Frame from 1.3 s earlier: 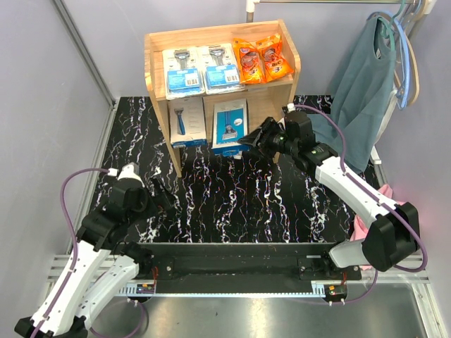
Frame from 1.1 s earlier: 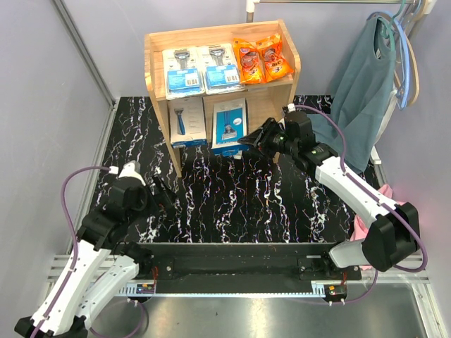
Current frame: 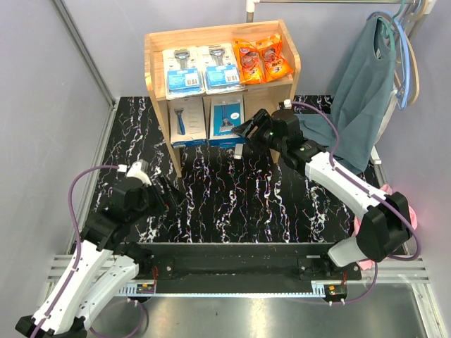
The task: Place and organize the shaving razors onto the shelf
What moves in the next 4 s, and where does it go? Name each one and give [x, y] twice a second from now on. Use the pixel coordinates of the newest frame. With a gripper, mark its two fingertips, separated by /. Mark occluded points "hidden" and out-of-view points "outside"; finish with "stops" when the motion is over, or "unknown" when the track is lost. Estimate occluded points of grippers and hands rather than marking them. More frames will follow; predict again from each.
robot's right gripper: [233, 130]/[243, 141] [234, 125]/[250, 140] [240, 136]/[254, 149] [235, 140]/[245, 149] [231, 132]/[240, 141] [235, 130]/[245, 139] [238, 132]/[251, 145] [261, 157]/[281, 168] [277, 182]/[299, 191]

